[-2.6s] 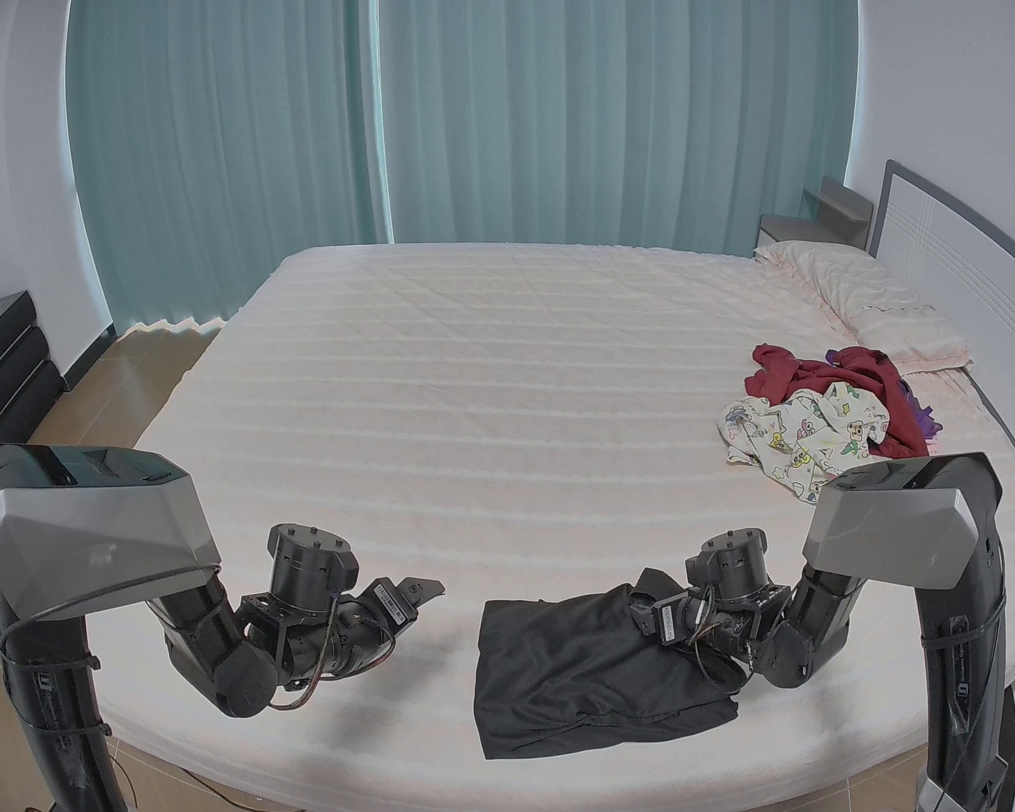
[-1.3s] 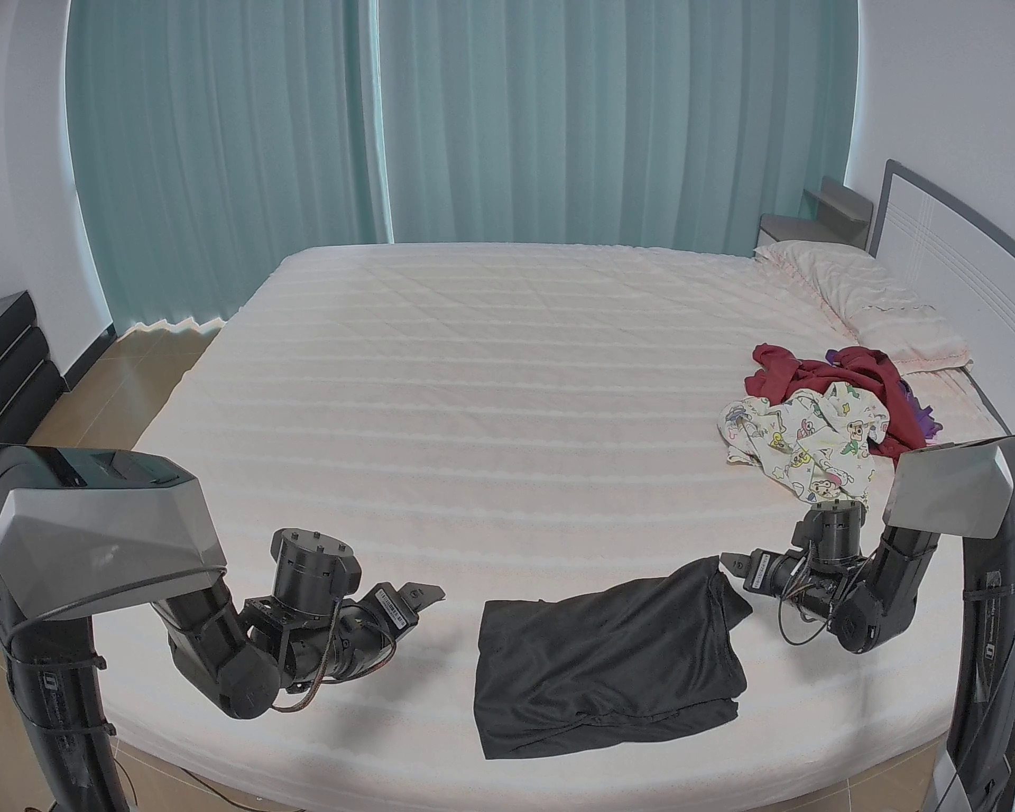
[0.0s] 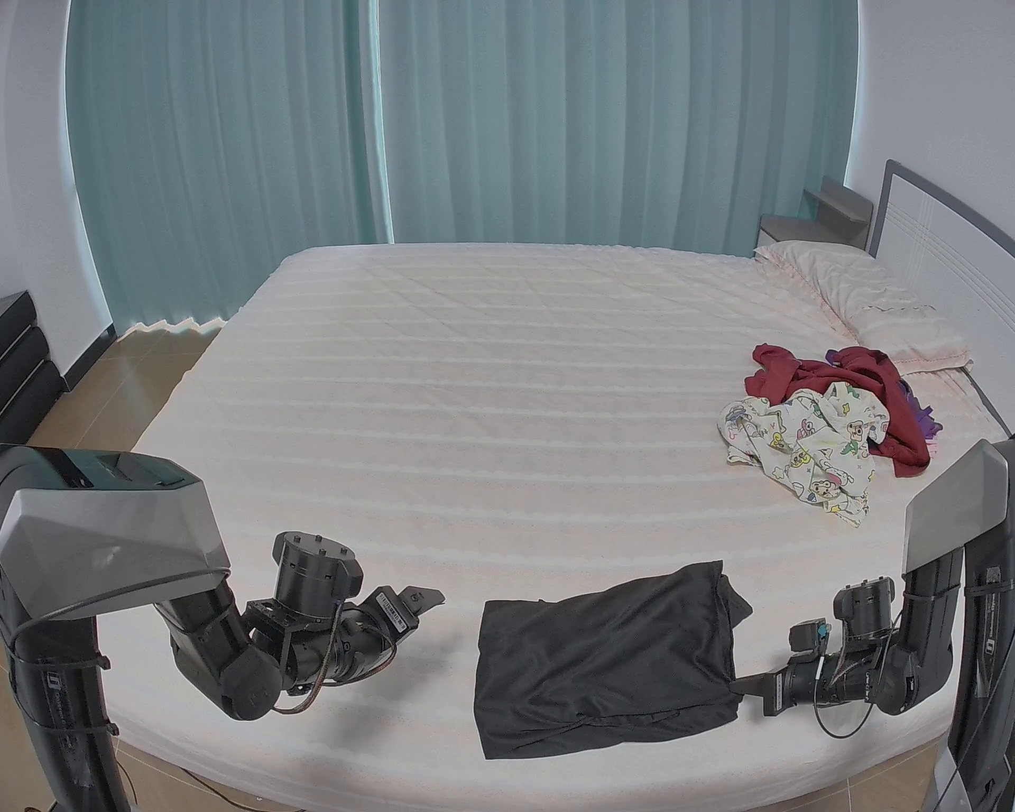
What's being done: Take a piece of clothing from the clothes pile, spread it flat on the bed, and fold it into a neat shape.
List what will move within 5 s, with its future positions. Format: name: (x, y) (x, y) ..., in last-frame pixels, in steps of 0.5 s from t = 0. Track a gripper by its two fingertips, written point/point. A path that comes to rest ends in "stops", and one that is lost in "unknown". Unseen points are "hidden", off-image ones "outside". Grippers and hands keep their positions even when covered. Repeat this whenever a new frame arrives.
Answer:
black folded garment: (607, 663) (612, 665) (616, 666) (617, 666) (617, 666) (617, 666) (617, 666) (617, 666) (615, 649) (614, 641) (609, 642)
robot's left gripper: (387, 644)/(439, 597) (387, 645)/(440, 599) (387, 646)/(440, 600) (387, 645)/(440, 599) (389, 646)/(442, 600) (389, 646)/(442, 601) (386, 631)/(443, 587) (423, 602)/(492, 567) (465, 604)/(530, 573) (465, 605)/(531, 580) (461, 596)/(525, 566)
robot's right gripper: (733, 683)/(736, 682) (752, 693)/(754, 692) (732, 698)/(769, 672) (718, 592)/(763, 600) (706, 579)/(724, 584) (725, 578)/(727, 579) (705, 571)/(746, 589) (717, 555)/(758, 575) (712, 585)/(752, 608) (706, 603)/(748, 624) (714, 597)/(755, 619)

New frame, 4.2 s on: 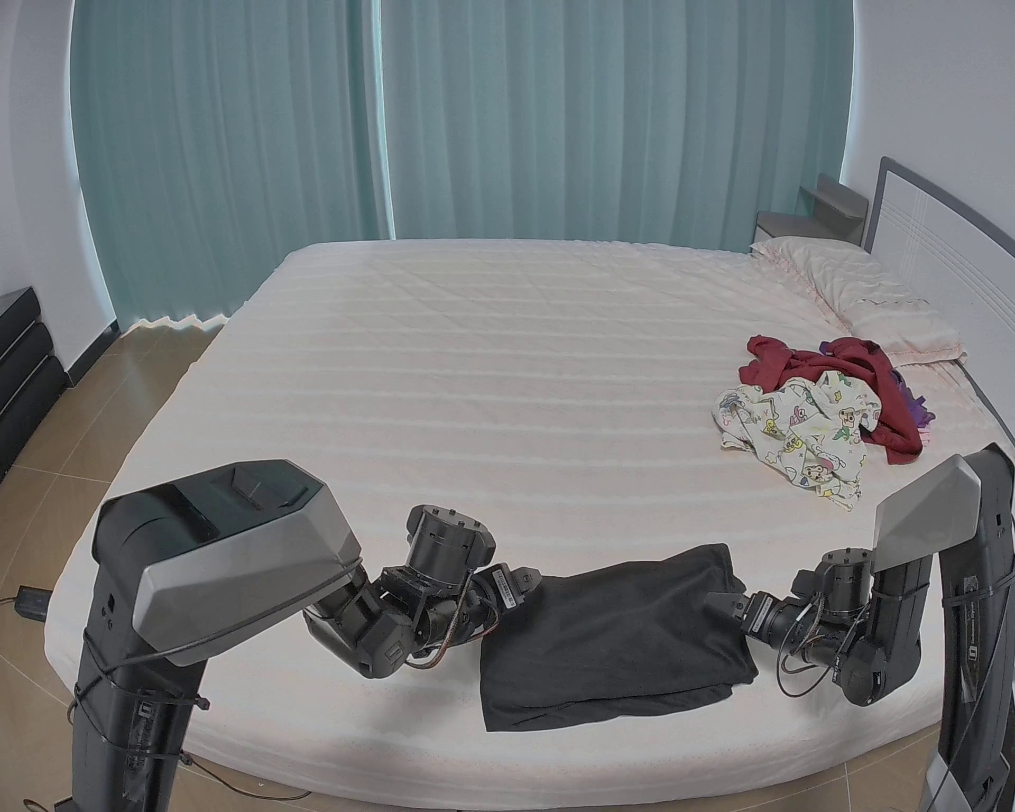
black folded garment: (614, 641) (614, 641) (602, 644) (576, 650) (571, 652) stops
robot's left gripper: (468, 603)/(534, 575) (460, 592)/(525, 565) (462, 598)/(526, 568) (421, 600)/(488, 577) (421, 604)/(489, 583) (451, 600)/(461, 597) (445, 601)/(449, 600) (436, 600)/(440, 599) (431, 598)/(435, 596) (430, 599)/(434, 598) (402, 609)/(461, 590)
robot's right gripper: (709, 596)/(750, 618) (706, 603)/(748, 624) (715, 597)/(755, 619) (708, 605)/(750, 626) (701, 617)/(744, 636) (698, 629)/(743, 646) (691, 635)/(737, 649) (673, 643)/(719, 652) (695, 662)/(698, 662) (703, 665)/(705, 665) (679, 655)/(725, 654)

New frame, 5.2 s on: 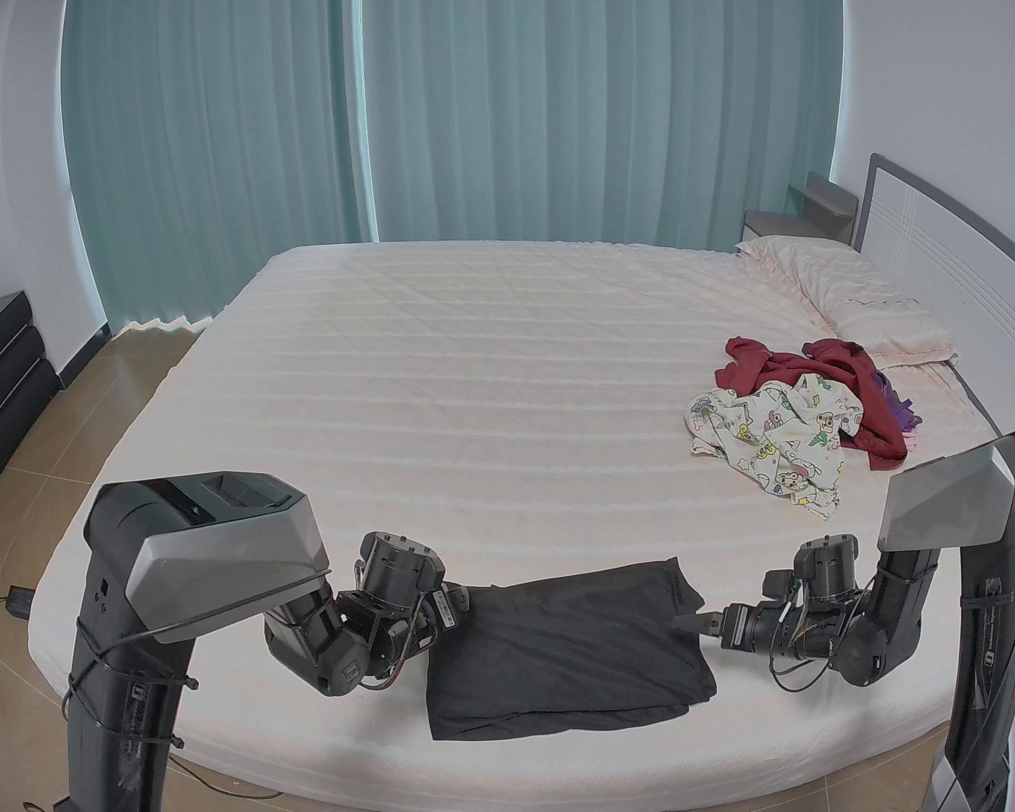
robot's left gripper: (394, 613)/(461, 591) (407, 660)/(477, 650) (413, 676)/(484, 672) (418, 681)/(489, 679) (417, 682)/(488, 680) (416, 680)/(487, 678) (415, 680)/(487, 678) (417, 676)/(488, 672) (414, 644)/(484, 632) (419, 640)/(488, 629) (421, 638)/(488, 629)
robot's right gripper: (676, 623)/(722, 632) (657, 565)/(703, 583) (641, 565)/(687, 582) (664, 569)/(668, 571) (680, 564)/(682, 565) (683, 558)/(686, 560) (688, 556)/(691, 558) (672, 547)/(715, 573) (662, 621)/(711, 630) (649, 624)/(699, 630) (638, 627)/(688, 631)

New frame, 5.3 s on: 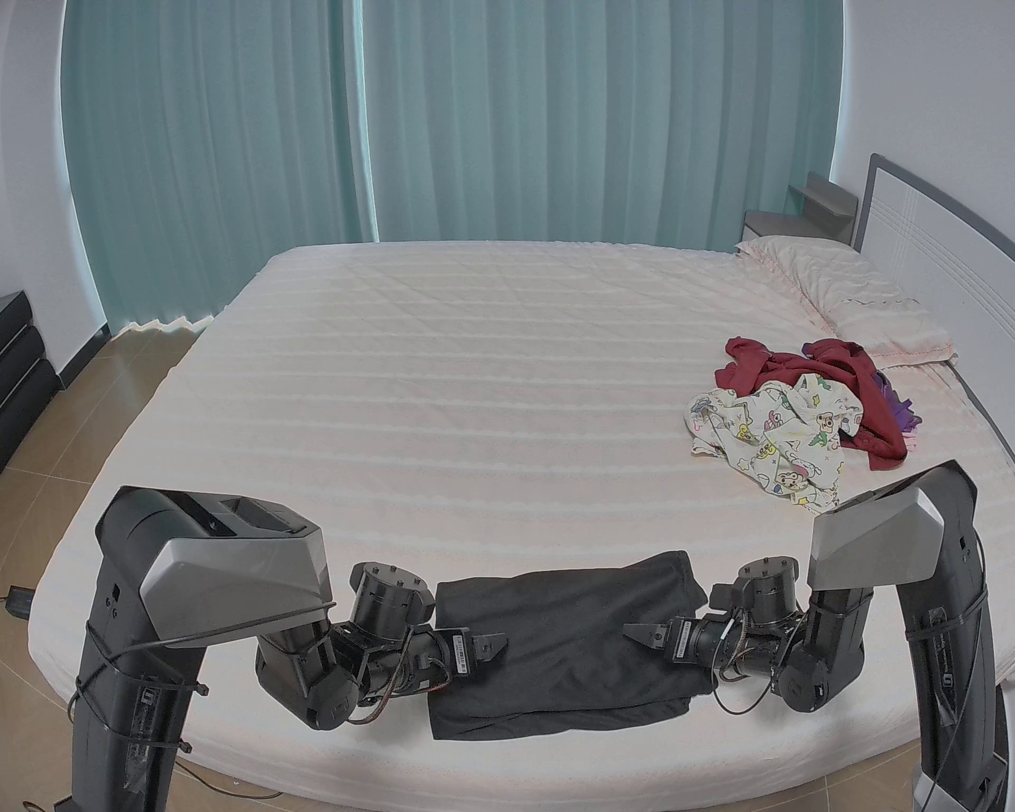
black folded garment: (573, 649) (572, 648) (569, 647) (556, 649) (528, 650) (509, 641) (520, 618) (550, 605) (558, 605) (521, 627) (482, 648)
robot's left gripper: (432, 640)/(500, 637) (474, 639)/(481, 639) (475, 628)/(481, 628) (474, 620)/(480, 619) (468, 609)/(475, 608) (475, 579)/(481, 577) (567, 527)/(574, 525) (584, 506)/(590, 503) (583, 498)/(589, 494) (468, 560)/(474, 558) (389, 590)/(395, 589)
robot's right gripper: (628, 625)/(678, 631) (638, 630)/(656, 632) (646, 622)/(650, 623) (650, 618)/(653, 619) (638, 628)/(652, 631) (646, 604)/(694, 611) (659, 575)/(703, 592) (686, 534)/(725, 559) (687, 532)/(726, 556) (686, 537)/(725, 562) (685, 542)/(724, 566)

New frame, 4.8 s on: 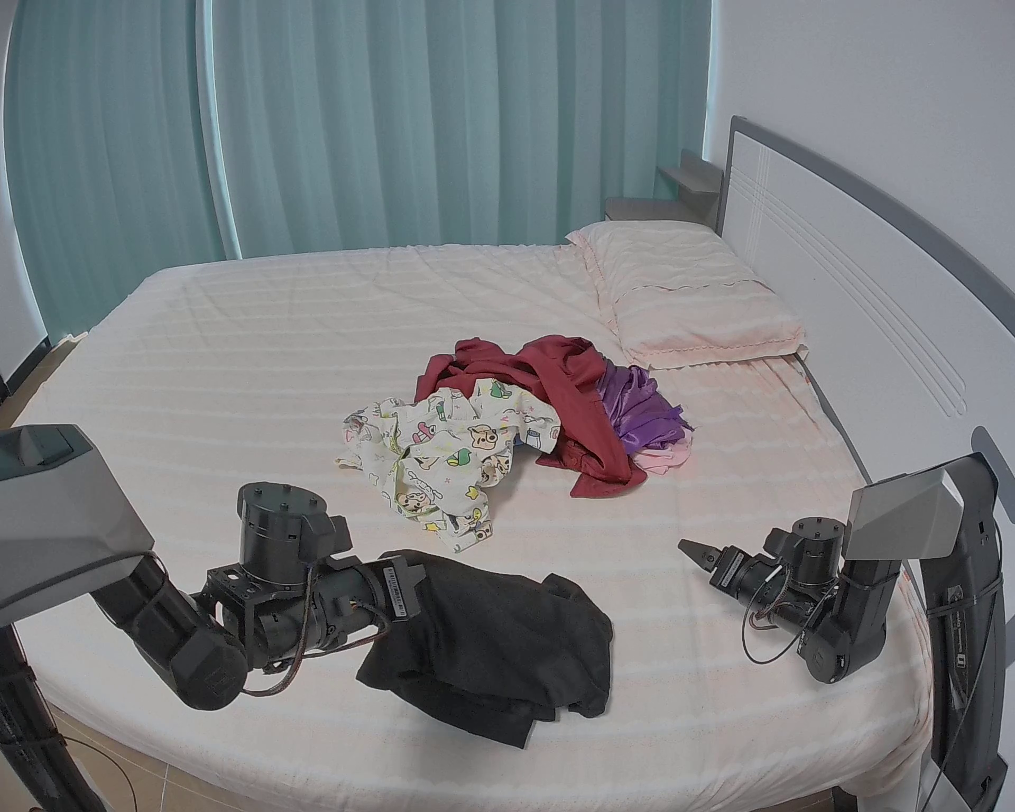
black folded garment: (490, 644) (471, 653) (469, 658) (469, 658) (469, 658) (468, 658) (465, 658) (525, 658) (536, 653) (534, 630) (535, 629)
robot's left gripper: (412, 570)/(418, 569) (363, 600)/(370, 600) (319, 630)/(383, 633) (333, 618)/(394, 598) (338, 624)/(396, 598) (327, 601)/(384, 574) (316, 578)/(372, 549) (325, 593)/(381, 566) (349, 615)/(407, 585) (371, 602)/(428, 564) (390, 610)/(449, 574)
robot's right gripper: (685, 541)/(725, 565) (684, 544)/(724, 568) (683, 546)/(723, 570) (682, 548)/(722, 571) (680, 549)/(720, 572) (679, 550)/(720, 572) (679, 552)/(720, 575) (665, 582)/(708, 598) (661, 599)/(705, 612) (656, 605)/(702, 616) (646, 620)/(693, 627)

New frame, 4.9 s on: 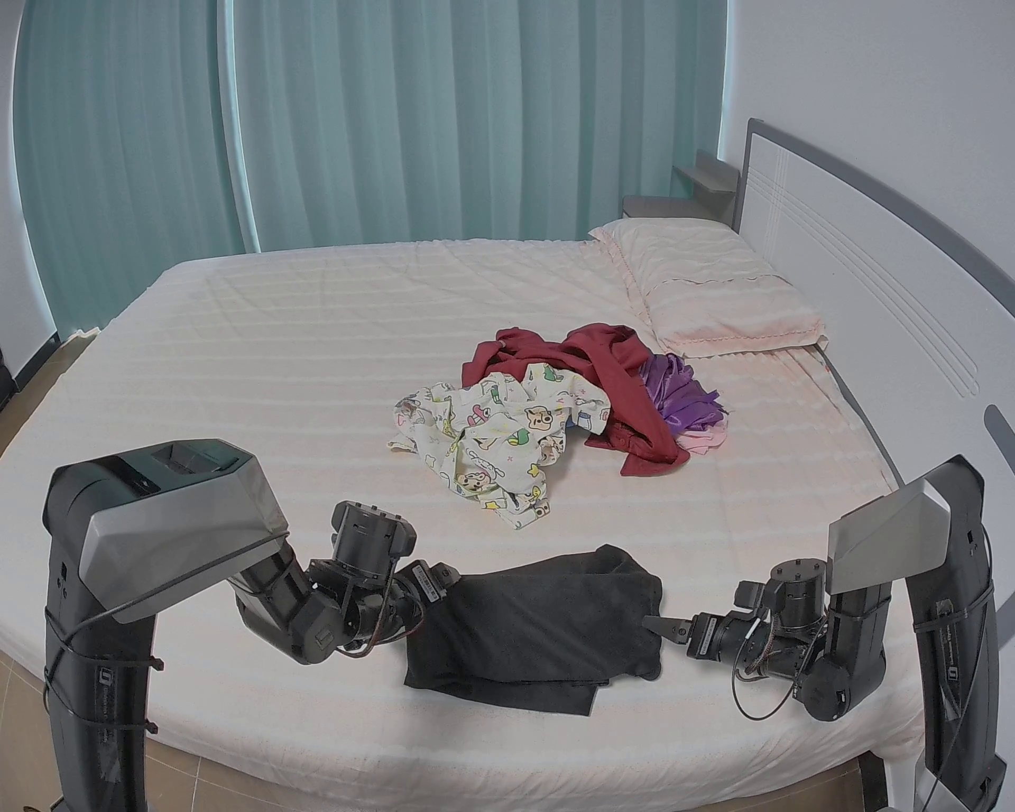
robot's left gripper: (390, 610)/(449, 574) (417, 588)/(423, 585) (418, 581)/(424, 577) (413, 572)/(419, 569) (382, 589)/(436, 564) (386, 573)/(437, 538) (383, 618)/(441, 617) (400, 640)/(456, 650) (425, 660)/(429, 661) (418, 678)/(421, 678) (417, 685)/(420, 686)
robot's right gripper: (648, 617)/(694, 625) (637, 648)/(683, 647) (602, 643)/(644, 638) (631, 664)/(634, 664) (614, 669)/(652, 662) (620, 590)/(663, 599) (619, 560)/(663, 577) (618, 557)/(659, 578) (626, 569)/(638, 574) (628, 567)/(632, 569) (600, 556)/(644, 575)

